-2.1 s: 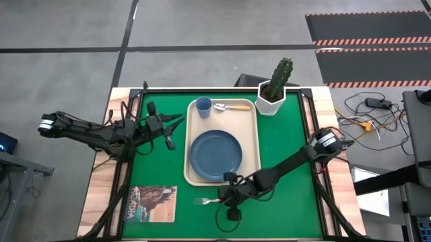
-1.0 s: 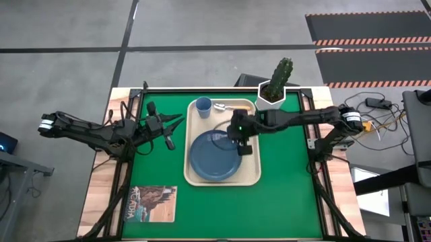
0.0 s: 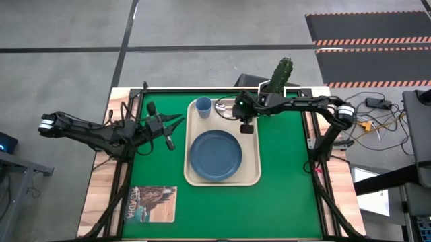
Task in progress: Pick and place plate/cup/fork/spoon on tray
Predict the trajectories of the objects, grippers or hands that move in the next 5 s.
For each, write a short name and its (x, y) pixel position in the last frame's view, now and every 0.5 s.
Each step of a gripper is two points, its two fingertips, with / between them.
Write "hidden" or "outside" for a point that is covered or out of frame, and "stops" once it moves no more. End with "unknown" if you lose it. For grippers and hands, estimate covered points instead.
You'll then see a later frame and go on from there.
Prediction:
robot's left gripper: (182, 115)/(183, 117) (183, 115)/(184, 117) (183, 115)/(184, 117) (183, 115)/(184, 117) (183, 115)/(184, 117) (183, 115)/(184, 117) (183, 118)/(184, 120) (179, 149)/(178, 152) (173, 149)/(172, 152) (168, 147)/(168, 150) (166, 147)/(165, 149)
robot's right gripper: (235, 115)/(236, 114) (230, 114)/(230, 113) (232, 114)/(232, 113) (232, 117)/(232, 114) (233, 117)/(233, 114) (229, 123)/(229, 120) (226, 142)/(226, 139) (242, 147)/(242, 144) (261, 145)/(261, 142) (268, 142)/(268, 139) (271, 141)/(271, 138)

